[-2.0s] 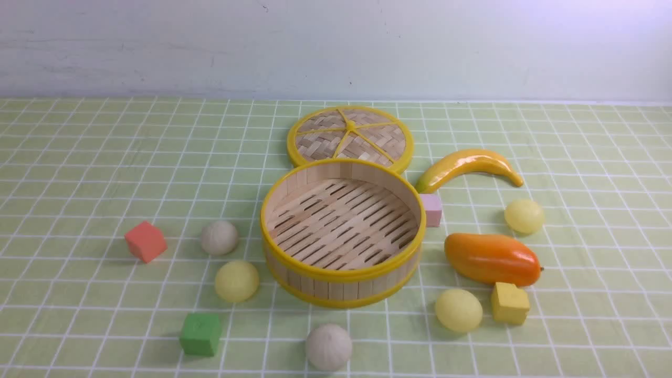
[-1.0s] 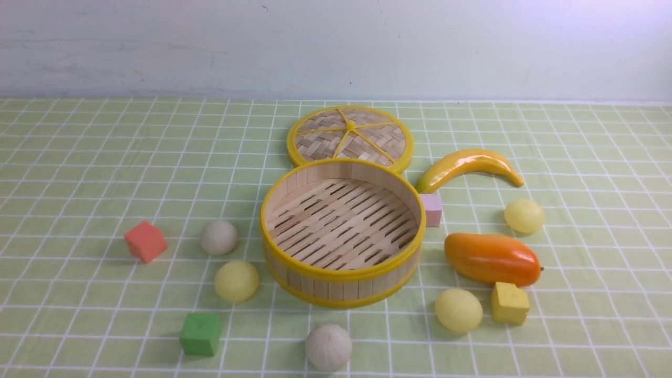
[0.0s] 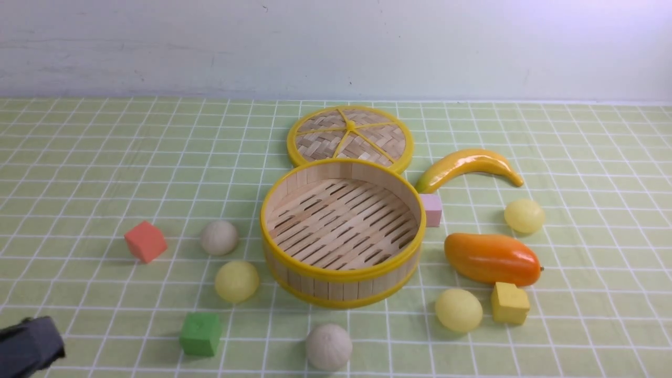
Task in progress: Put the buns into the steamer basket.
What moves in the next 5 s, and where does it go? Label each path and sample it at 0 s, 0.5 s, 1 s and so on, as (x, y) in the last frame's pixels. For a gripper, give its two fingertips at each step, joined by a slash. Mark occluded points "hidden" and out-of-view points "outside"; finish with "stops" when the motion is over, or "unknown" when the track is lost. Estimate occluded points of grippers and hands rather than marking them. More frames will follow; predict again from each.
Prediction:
white bun: (219, 237) (219, 237) (219, 237) (219, 237) (219, 237) (219, 238) (225, 230) (263, 193) (292, 204) (299, 205) (299, 205)
robot's left gripper: (43, 332)/(43, 331) (175, 294)/(175, 294) (206, 216)/(208, 216) (217, 224)/(238, 227) (211, 218)/(232, 220) (215, 225)/(235, 228) (222, 232)/(222, 232) (287, 175)/(287, 175) (299, 190)/(319, 195) (259, 160)/(259, 160) (219, 272)/(219, 272)

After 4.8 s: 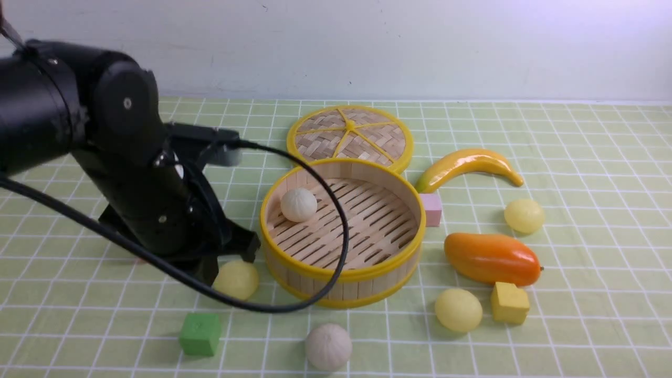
yellow bun: (236, 281) (236, 281) (236, 281) (236, 283) (289, 249) (319, 237) (321, 250) hidden hidden hidden hidden
white bun: (329, 347) (329, 347) (329, 347) (329, 347) (329, 347) (329, 347) (329, 347) (329, 347) (330, 347) (330, 349) (345, 300)
robot's left gripper: (214, 270)/(214, 270) (221, 274)/(221, 274) (228, 260)/(249, 265) (235, 276)/(250, 279) (255, 227)/(255, 227) (322, 242)/(328, 244) (300, 223)/(321, 229) (341, 324)/(354, 331) (330, 324)/(356, 336) (331, 334)/(349, 343) (331, 342)/(332, 342)

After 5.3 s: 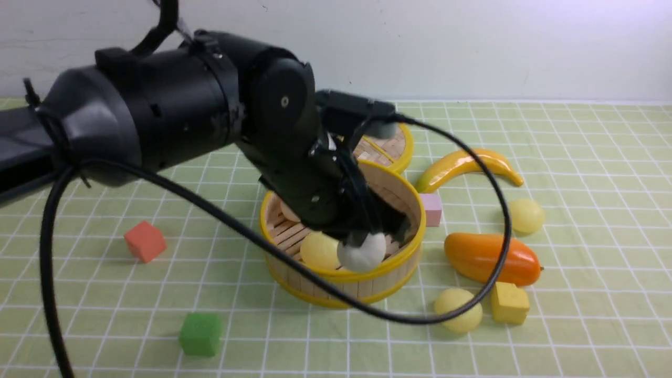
yellow bun: (458, 311) (458, 311) (458, 311) (458, 311) (458, 311) (458, 311) (458, 311) (457, 310) (457, 310) (474, 296) (399, 202)
robot's left gripper: (366, 234)/(366, 234) (370, 236)/(375, 238) (355, 167)/(367, 171) (214, 200)/(214, 200) (126, 327)/(126, 327) (127, 340)/(127, 340) stops
robot's right gripper: outside outside outside outside outside outside (586, 304)/(593, 303) (478, 294)/(499, 288) (445, 298)/(471, 291) (469, 280)/(471, 279) (399, 188)/(401, 188)

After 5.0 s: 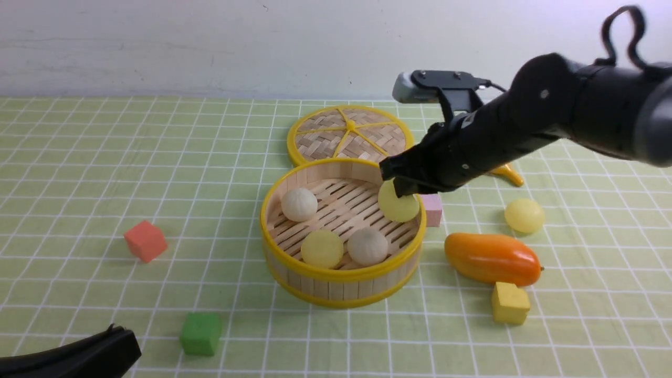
yellow bun: (399, 202) (398, 208) (396, 214) stops
yellow bun: (524, 216) (524, 216) (524, 216) (524, 216) (524, 216) (514, 213) (463, 195) (413, 177) (374, 175) (354, 197) (351, 202)
robot's right gripper: (399, 188)/(401, 188) (382, 200)/(404, 197) (495, 171)/(530, 166) (501, 202)/(533, 202) (506, 201)/(533, 200) (517, 206)/(527, 205) (527, 199)/(527, 199) (487, 148)/(487, 148) (356, 170)/(358, 169) (344, 194)/(368, 183) (471, 198)/(495, 189)

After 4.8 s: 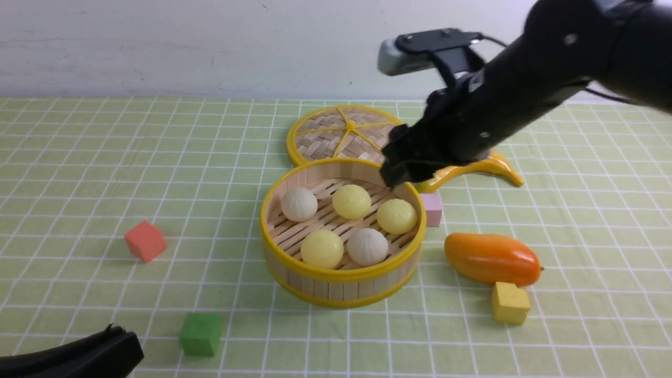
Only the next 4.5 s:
robot's left gripper: (124, 341)/(133, 346) (124, 341)/(133, 346) (125, 343)/(134, 348) (125, 344)/(135, 349) (125, 344)/(135, 349) (109, 339)/(120, 344) outside outside stops
robot's right gripper: (390, 179)/(425, 166) (570, 237)/(572, 236) outside outside outside stops

